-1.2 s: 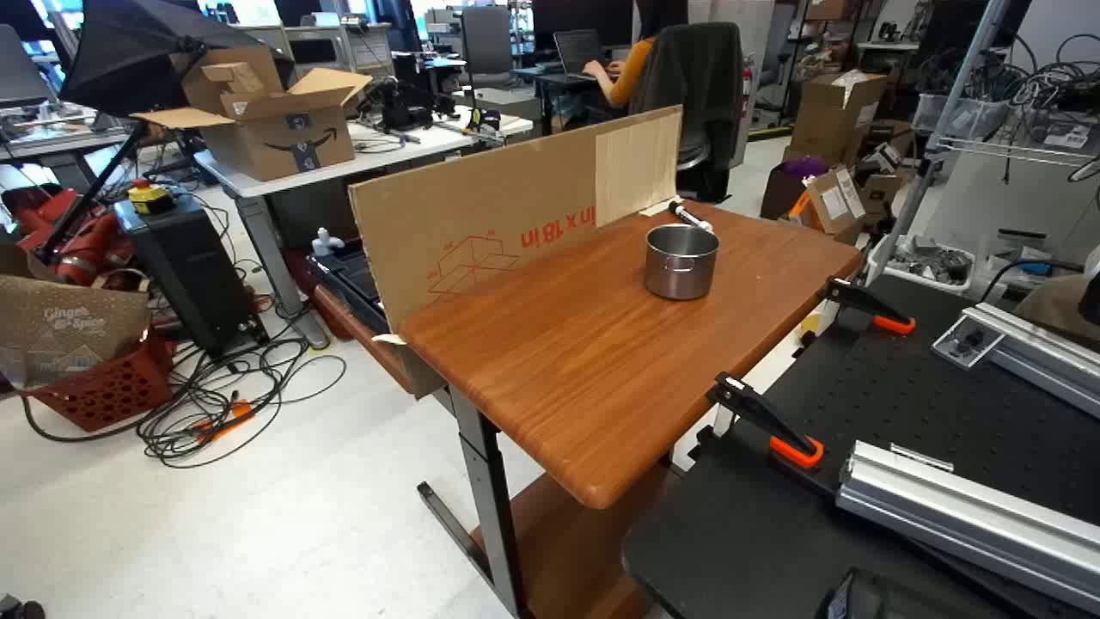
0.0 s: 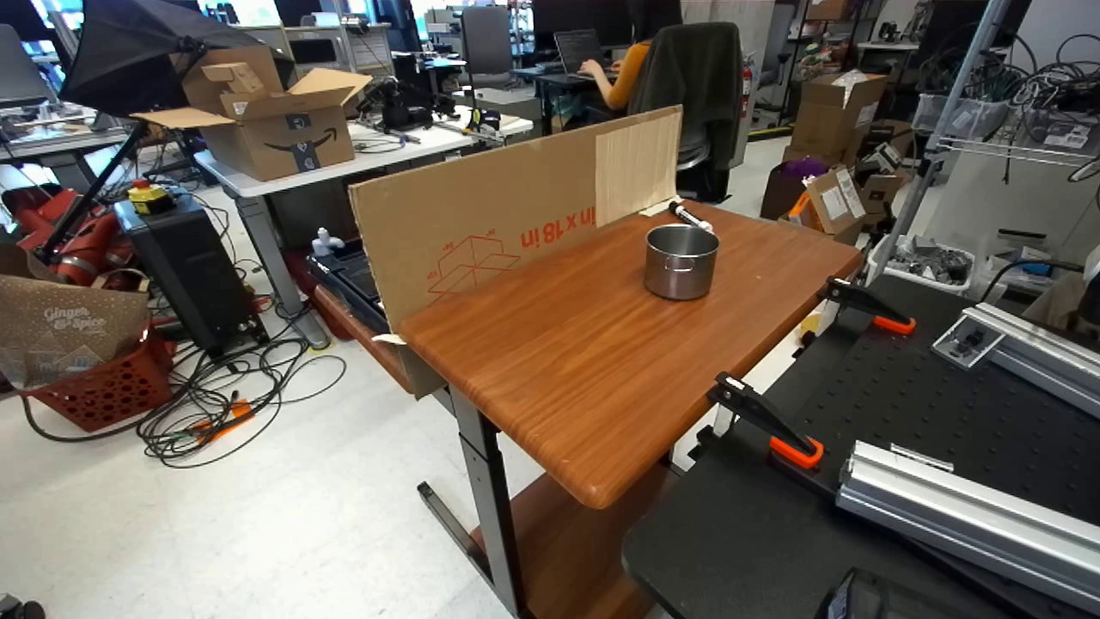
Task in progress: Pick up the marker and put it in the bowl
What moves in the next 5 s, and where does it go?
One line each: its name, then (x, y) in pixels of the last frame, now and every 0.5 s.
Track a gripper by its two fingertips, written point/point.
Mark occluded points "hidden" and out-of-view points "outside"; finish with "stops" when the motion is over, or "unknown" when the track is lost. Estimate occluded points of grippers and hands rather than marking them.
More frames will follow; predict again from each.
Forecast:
gripper: outside outside outside outside outside (784, 76)/(729, 65) (747, 135)/(693, 131) (728, 180)/(678, 179) (715, 201)/(667, 201) (706, 210)/(665, 211) (695, 213)/(673, 214)

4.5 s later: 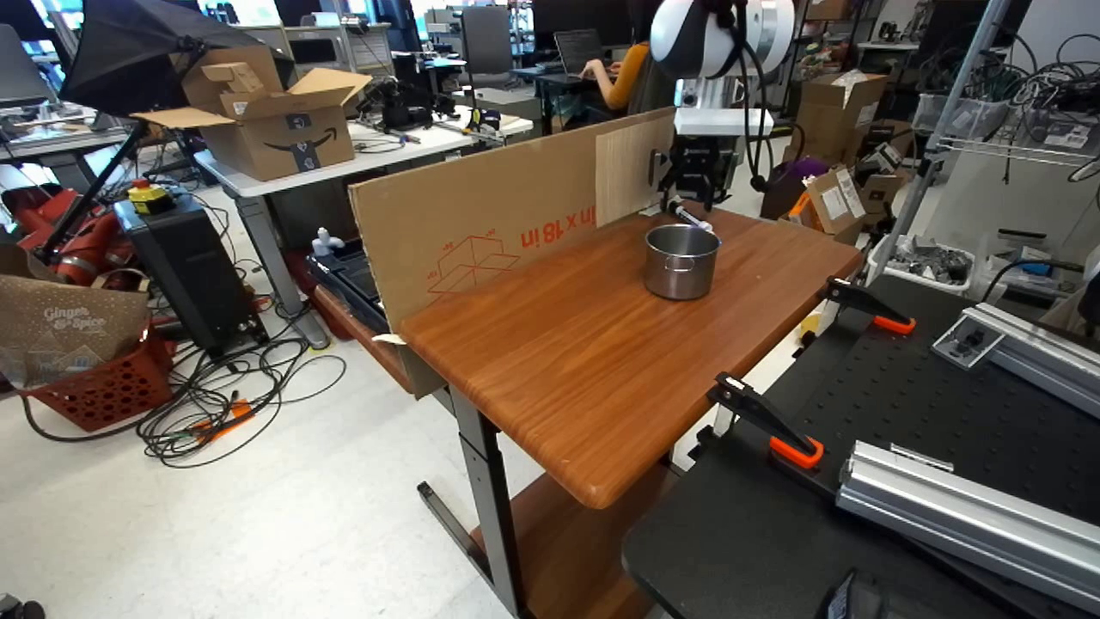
white marker with black cap: (691, 217) (691, 217) (691, 212) (691, 174) (685, 147) (680, 163) (674, 180) (672, 203) (675, 233) stops
gripper: (706, 211)/(665, 212) (694, 213)/(674, 214) (688, 211)/(678, 211) (690, 161)/(680, 161) (684, 131)/(673, 130) (679, 142)/(668, 142) (663, 146)/(652, 146) (661, 186)/(650, 188) (668, 213)/(650, 218) (688, 208)/(643, 221) (694, 190)/(643, 203)

